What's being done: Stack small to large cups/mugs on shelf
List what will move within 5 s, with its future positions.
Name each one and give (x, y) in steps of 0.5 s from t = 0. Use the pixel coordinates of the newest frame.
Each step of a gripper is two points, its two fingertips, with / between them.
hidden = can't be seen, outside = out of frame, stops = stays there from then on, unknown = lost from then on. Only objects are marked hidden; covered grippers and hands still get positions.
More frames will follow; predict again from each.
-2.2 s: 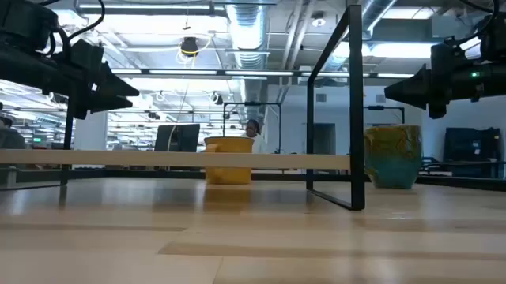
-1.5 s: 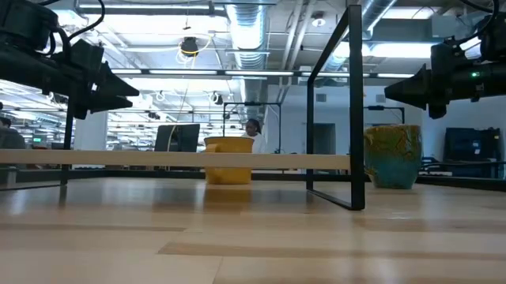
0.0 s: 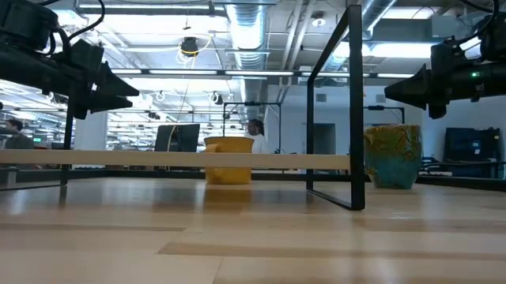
robot's left gripper: (132, 105)/(138, 96) (132, 105)/(138, 96) (132, 105)/(138, 96) (132, 105)/(138, 96) (132, 104)/(138, 94) (130, 104)/(137, 95) (132, 100)/(138, 90) (138, 52)/(137, 37) (146, 31)/(142, 14) outside (128, 3)/outside

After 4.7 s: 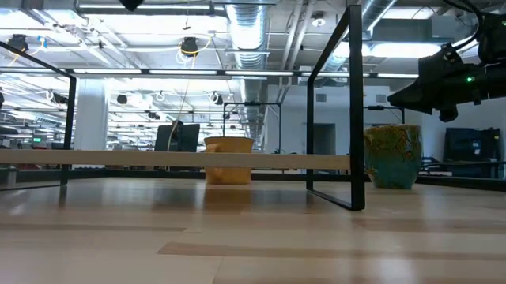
robot's left gripper: outside (76, 19)/outside (3, 36)/outside (16, 50)/(4, 13) outside outside outside outside outside outside outside

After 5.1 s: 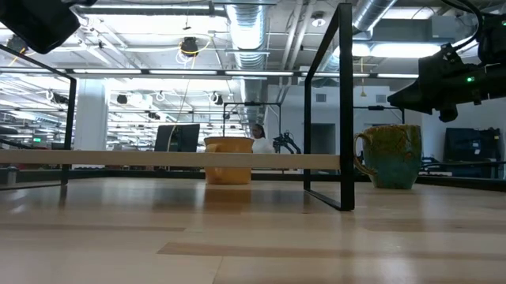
white mug: hidden hidden hidden (23, 79) (57, 50) (72, 85) (65, 105) (66, 109) (72, 112) (71, 112) (65, 111)
robot's left gripper: outside outside outside (35, 71)/(35, 71) (69, 47)/(69, 47) (98, 80)/(98, 80) (100, 106)/(100, 106) (102, 112)/(99, 111) (105, 112)/(100, 111) (112, 112)/(106, 111) (102, 109)/(96, 108)

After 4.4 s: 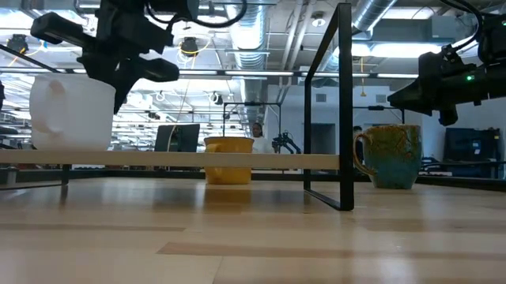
white mug: (72, 112) (66, 111) (60, 110) (56, 109) stops
robot's left gripper: (110, 112)/(104, 111) (104, 110)/(98, 108) (102, 109)/(96, 107) (109, 110)/(92, 107) (115, 111)/(89, 105) (109, 108)/(81, 102) (103, 106)/(73, 99) (104, 101)/(75, 94) (82, 75)/(53, 64) (160, 0)/outside outside
robot's right gripper: (389, 99)/(392, 104) (389, 99)/(392, 104) (389, 99)/(392, 104) (389, 99)/(392, 104) (389, 99)/(392, 104) (389, 99)/(392, 104) (389, 99)/(392, 104) (389, 99)/(392, 104) (389, 99)/(392, 104) (389, 99)/(392, 104) (388, 83)/(390, 89)

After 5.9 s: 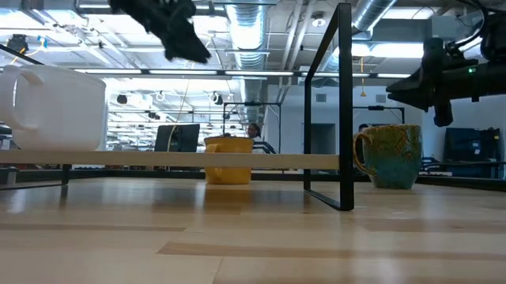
yellow mug: (229, 160) (229, 160) (229, 160) (229, 160) (227, 160) (225, 160) (223, 160) (221, 159) (214, 159) (217, 109) (220, 60)
robot's left gripper: (206, 61)/(209, 56) (229, 100)/(230, 97) (227, 126)/(226, 126) (228, 135)/(226, 135) (223, 147)/(221, 149) (225, 147)/(223, 149) (227, 150)/(225, 151) (223, 154)/(223, 154) (209, 155)/(209, 155) (208, 130)/(208, 130) (209, 78)/(209, 77)

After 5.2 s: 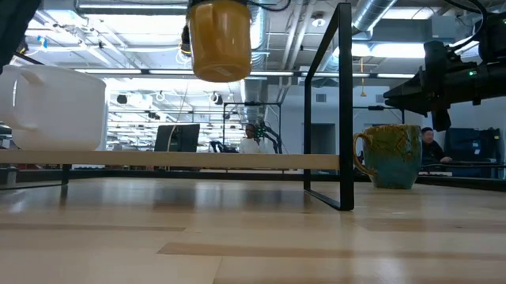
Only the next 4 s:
yellow mug: (221, 40) (210, 47) (193, 46) (177, 46) (162, 53) (156, 64) (153, 75) (155, 82) (148, 89)
robot's left gripper: (210, 54)/(210, 54) (197, 57)/(197, 57) (194, 65)/(195, 64) (169, 57)/(170, 56) (158, 73)/(158, 73) (154, 85)/(154, 85) (152, 92)/(153, 91) (151, 102)/(151, 101) (144, 103)/(144, 102)

